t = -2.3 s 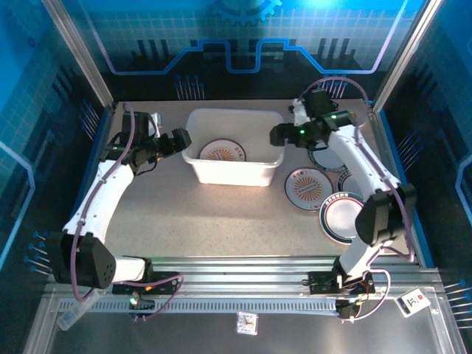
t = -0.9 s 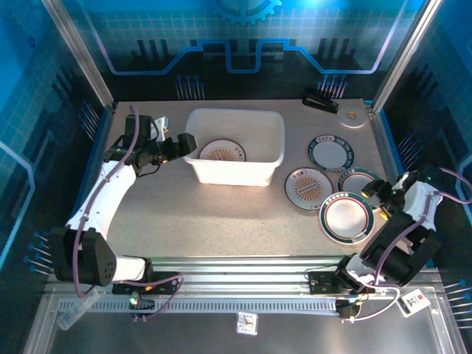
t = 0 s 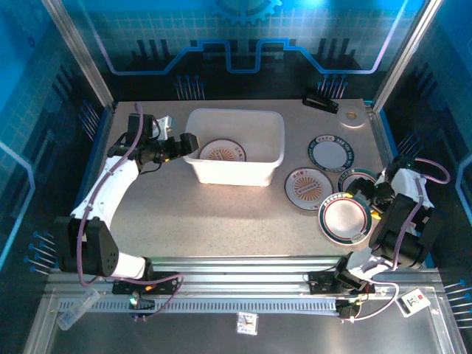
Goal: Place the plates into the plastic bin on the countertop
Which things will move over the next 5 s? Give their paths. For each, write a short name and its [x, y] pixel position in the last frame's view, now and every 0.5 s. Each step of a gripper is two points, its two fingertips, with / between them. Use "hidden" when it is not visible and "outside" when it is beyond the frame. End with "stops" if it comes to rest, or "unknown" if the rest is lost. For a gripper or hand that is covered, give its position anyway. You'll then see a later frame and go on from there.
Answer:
green-rimmed plate: [345, 218] [344, 222] [343, 226] [341, 229] [328, 214] [320, 205] [320, 205] [320, 205] [319, 205] [317, 204] [317, 200]
orange sunburst plate: [309, 189] [309, 188] [309, 188] [308, 187] [301, 173] [297, 164] stops
small dark-rimmed plate: [330, 153] [330, 153] [330, 153] [330, 153] [335, 150] [337, 148] stops
robot's left gripper: [177, 151]/[197, 144] [177, 151]/[197, 144] [177, 151]/[197, 144] [177, 151]/[197, 144] [176, 150]/[196, 143] [176, 150]/[196, 143] [177, 158]/[197, 150] [177, 159]/[196, 150] stops
robot's right gripper: [349, 196]/[370, 213] [334, 195]/[355, 210] [317, 196]/[339, 210] [307, 210]/[330, 224] [295, 193]/[317, 206] [297, 183]/[318, 196] [330, 208]/[346, 227] [328, 212]/[338, 226] [328, 213]/[335, 223] [330, 218]/[332, 220] [332, 216]/[333, 217]

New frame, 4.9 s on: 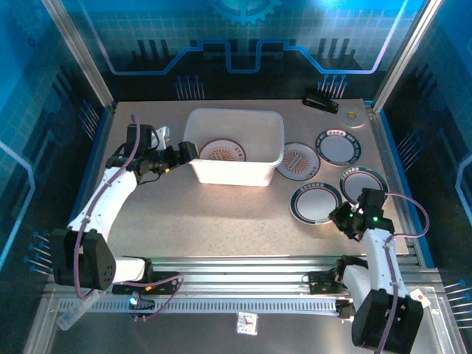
green-rimmed plate: [316, 203] [321, 191] [295, 149] [259, 115] [224, 134] [219, 141] [221, 148] [222, 154] stops
robot's left gripper: [177, 162]/[196, 153] [174, 155]/[194, 146] [168, 142]/[190, 134] [164, 141]/[185, 132] [161, 145]/[183, 135] [161, 147]/[183, 137] [161, 150]/[183, 141] [162, 152]/[184, 142] [162, 156]/[184, 147] [168, 161]/[189, 151] [172, 162]/[193, 153]
robot's right gripper: [332, 215]/[333, 217] [338, 204]/[339, 205] [343, 165]/[343, 165] [279, 114]/[279, 114] [243, 133]/[244, 133] [238, 142]/[239, 142] [239, 152]/[240, 152] [237, 148]/[248, 153] [234, 133]/[250, 139] [261, 132]/[276, 138] [307, 171]/[318, 183]

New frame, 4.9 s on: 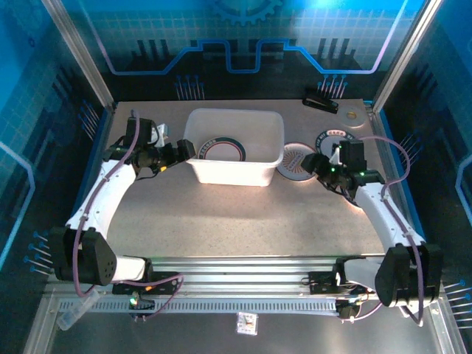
orange sunburst plate: [297, 161] [297, 161] [297, 161] [297, 161] [297, 161] [297, 161] [297, 161] [297, 161] [296, 158] [303, 139] [301, 137]
robot's right gripper: [303, 164]/[315, 175] [306, 173]/[316, 185] [308, 170]/[315, 180] [308, 166]/[314, 176] [308, 165]/[315, 175] [308, 168]/[315, 178] [307, 172]/[313, 181] [310, 176]/[312, 180] [312, 169]/[312, 170] [326, 152]/[326, 153] [308, 120]/[309, 120]

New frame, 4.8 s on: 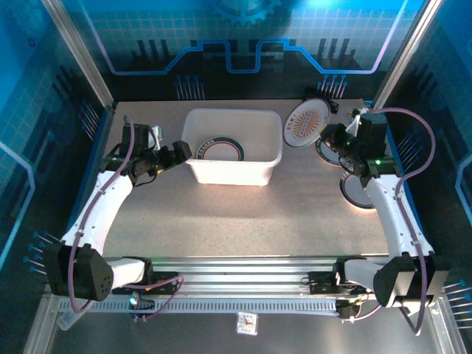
orange sunburst plate: [307, 122] [291, 159] [313, 188] [313, 189] [313, 189] [313, 189] [309, 182] [318, 149] [309, 122] [236, 126] [223, 144]
green-rimmed plate: [364, 187] [364, 187] [375, 188] stops
robot's left gripper: [167, 163]/[189, 153] [167, 163]/[189, 153] [169, 164]/[190, 154] [170, 164]/[192, 154] [171, 166]/[192, 156] [171, 166]/[192, 156] [171, 166]/[193, 156] [172, 166]/[193, 156] [171, 153]/[193, 144] [167, 146]/[188, 136] [165, 148]/[187, 138]
robot's right gripper: [323, 130]/[323, 131] [309, 125]/[309, 126] [318, 167]/[318, 167] [327, 189]/[334, 198] [326, 196]/[334, 206] [325, 196]/[332, 204] [327, 194]/[327, 195] [336, 183]/[337, 183] [330, 121]/[330, 122] [256, 130]/[257, 130] [243, 145]/[243, 145]

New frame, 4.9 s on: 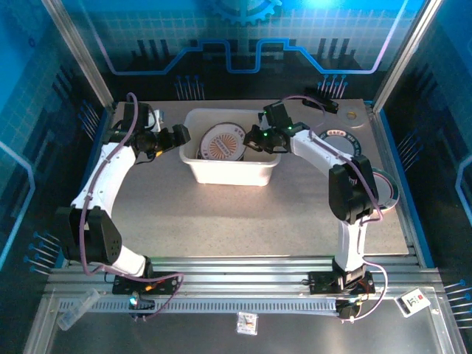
orange sunburst plate: [223, 143] [223, 147] [222, 151] stops
green-rimmed plate: [375, 188] [375, 188] [375, 188] [375, 188] [375, 188] [375, 188] [375, 188] [372, 188] [360, 189] [348, 191] [345, 192]
robot's left gripper: [165, 148]/[187, 138] [164, 149]/[186, 139] [165, 152]/[187, 142] [164, 153]/[186, 143] [166, 151]/[187, 141] [167, 152]/[188, 142] [167, 153]/[188, 143] [168, 157]/[189, 146] stops
robot's right gripper: [244, 143]/[245, 144] [242, 150]/[242, 150] [240, 149]/[248, 153] [234, 138]/[252, 143] [289, 124]/[308, 133] [363, 176]/[369, 195] [369, 185]/[374, 204] [368, 178]/[373, 191] [338, 178]/[346, 189] [316, 179]/[325, 189] [352, 195]/[358, 209]

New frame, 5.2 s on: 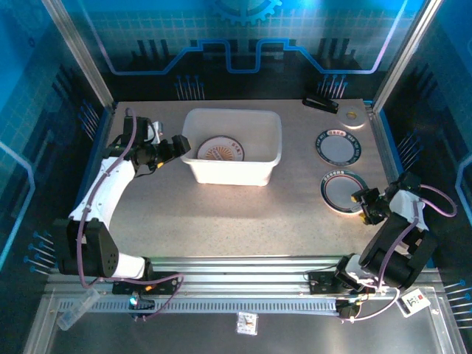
green-rimmed plate: [345, 192] [345, 192] [345, 192] [344, 190] [343, 189] [345, 159] [269, 117] [233, 127] [223, 143] [222, 149] [221, 152]
robot's right gripper: [353, 200]/[359, 214] [350, 202]/[356, 216] [350, 203]/[354, 214] [351, 206]/[353, 211] [354, 203]/[355, 204] [359, 176]/[359, 177] [296, 120]/[296, 120] [247, 139]/[248, 139] [244, 148]/[244, 148] [243, 152]/[244, 153] [240, 148]/[249, 153]

